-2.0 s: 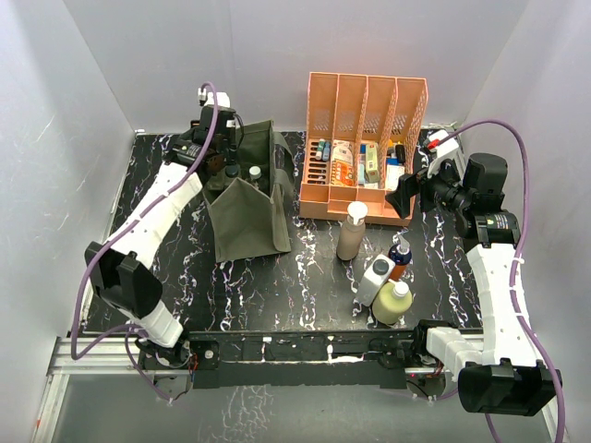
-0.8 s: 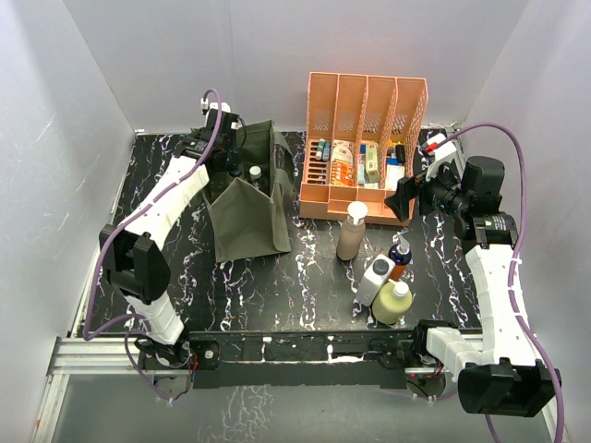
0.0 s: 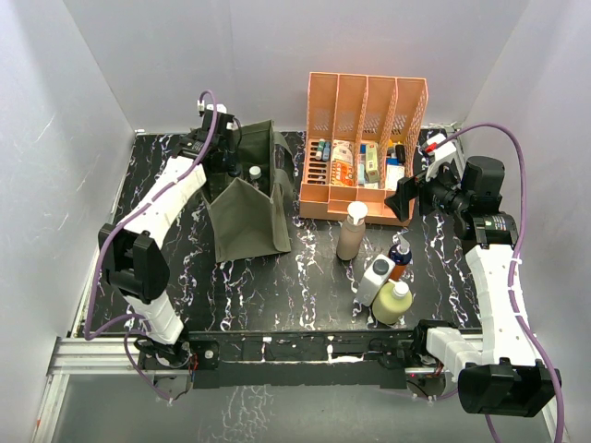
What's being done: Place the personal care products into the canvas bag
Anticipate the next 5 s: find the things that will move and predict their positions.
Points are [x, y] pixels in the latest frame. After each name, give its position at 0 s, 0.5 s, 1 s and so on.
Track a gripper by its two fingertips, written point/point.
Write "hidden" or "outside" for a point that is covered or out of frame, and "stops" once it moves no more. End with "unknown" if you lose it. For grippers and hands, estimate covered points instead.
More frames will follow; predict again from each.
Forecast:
robot's left gripper: [207, 165]/[223, 164] [207, 170]/[222, 169] [209, 172]/[224, 172] [205, 165]/[227, 165] [204, 160]/[229, 160] [200, 146]/[230, 149] [208, 132]/[242, 142] [224, 116]/[255, 140] [315, 163]/[333, 194] [346, 192]/[364, 218] [353, 198]/[373, 223]
robot's right gripper: [386, 198]/[416, 182] [387, 198]/[417, 182] [387, 199]/[417, 182] [387, 199]/[417, 182] [387, 199]/[417, 182] [387, 199]/[417, 182] [386, 200]/[416, 183] [384, 207]/[410, 187] [404, 192]/[438, 182] [411, 192]/[447, 184] [411, 192]/[448, 184]

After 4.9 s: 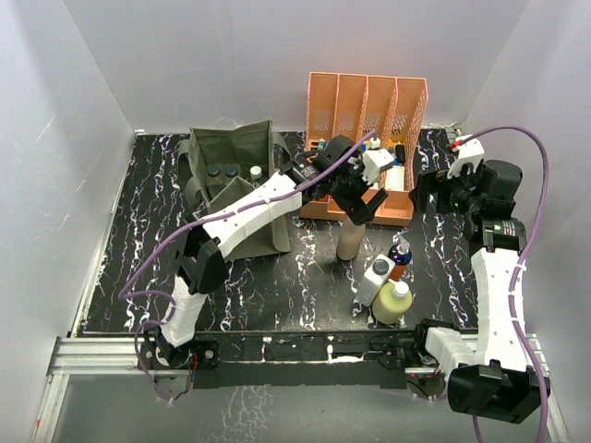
beige bottle: [352, 232] [352, 232] [351, 231] [348, 216] [351, 164] hidden hidden [221, 143] [222, 153] [225, 166] [232, 170]
robot's left gripper: [353, 196]/[372, 221] [355, 203]/[371, 226] [358, 208]/[367, 221] [356, 196]/[364, 211] [341, 117]/[356, 134] [305, 81]/[324, 97] [261, 63]/[282, 78] [221, 81]/[242, 91] [210, 108]/[230, 116] [214, 126]/[232, 132] [225, 130]/[242, 135]
robot's right gripper: [411, 192]/[448, 184] [410, 194]/[445, 185] [410, 193]/[445, 185] [410, 193]/[445, 184] [409, 193]/[445, 184] [407, 198]/[442, 190] stops

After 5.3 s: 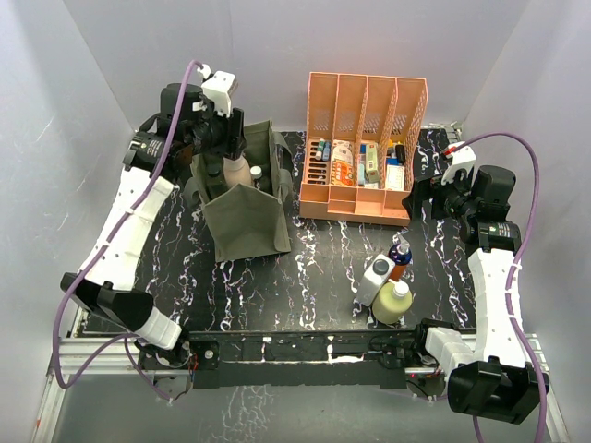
beige bottle: [237, 174] [242, 177] [247, 180] [255, 185] [260, 187] [263, 192] hidden hidden hidden hidden hidden
robot's left gripper: [230, 138]/[246, 143] [237, 143]/[252, 148] [241, 149]/[257, 153] [249, 160]/[263, 164] [258, 160]/[271, 166] [262, 167]/[274, 174] [263, 174]/[274, 182] [266, 177]/[277, 185] [267, 175]/[277, 183] [266, 176]/[277, 183] [262, 170]/[279, 183]

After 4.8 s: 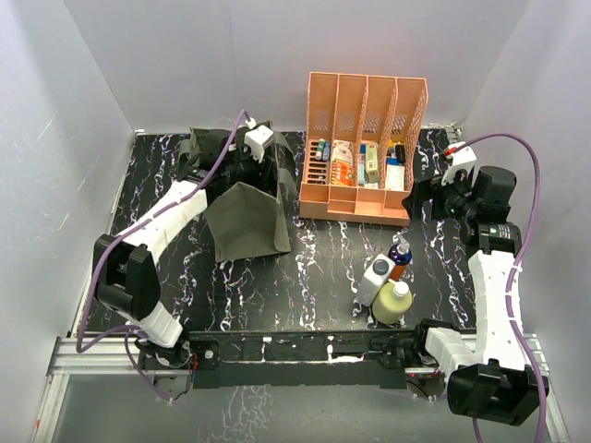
robot's left gripper: [266, 176]/[277, 184] [255, 158]/[276, 174] [238, 116]/[266, 134] [326, 182]/[342, 208] [366, 245]/[379, 270] [370, 262]/[385, 289] [371, 263]/[382, 281] [366, 258]/[381, 280] [370, 258]/[383, 276] [372, 260]/[380, 275] [361, 250]/[367, 266]
robot's right gripper: [404, 200]/[438, 190] [403, 203]/[436, 193] [402, 201]/[435, 192] [415, 198]/[450, 190] [417, 198]/[453, 191] [417, 198]/[453, 191] [415, 201]/[451, 194] [414, 202]/[450, 195] stops

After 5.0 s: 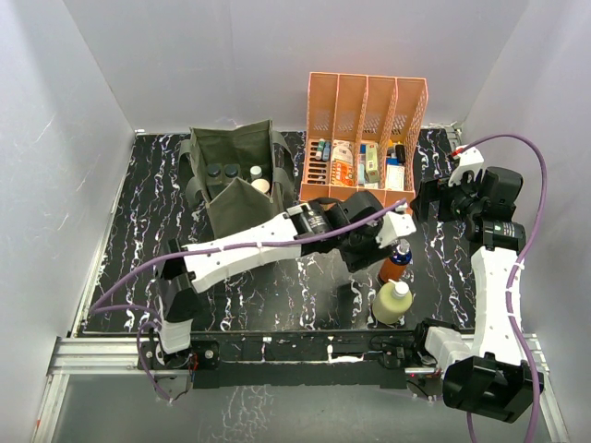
white rectangular bottle: hidden [352, 197] [320, 141] [247, 114] [220, 128] [221, 152] [223, 166] [227, 177] [228, 178] [231, 182] [234, 184]
robot's left gripper: [361, 247]/[367, 263] [342, 179]/[353, 195] [307, 120]/[323, 134] [233, 91]/[253, 101] [200, 107]/[219, 112] [212, 131]/[229, 136] [208, 145]/[225, 152] [217, 157]/[232, 163] [222, 159]/[237, 164] [223, 167]/[238, 174] [225, 172]/[239, 178]

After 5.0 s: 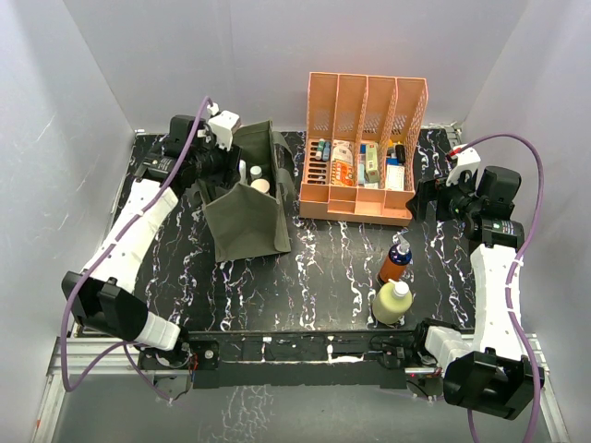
white rectangular bottle: [234, 184] [235, 187] [237, 190] [240, 193] [241, 195] hidden hidden hidden hidden hidden hidden
robot's left gripper: [225, 171]/[239, 177] [226, 176]/[240, 181] [229, 177]/[242, 183] [235, 184]/[246, 190] [237, 187]/[248, 193] [239, 188]/[250, 195] [240, 188]/[251, 195] [241, 189]/[252, 195] [240, 190]/[251, 197] [238, 188]/[252, 197] [236, 174]/[255, 186]

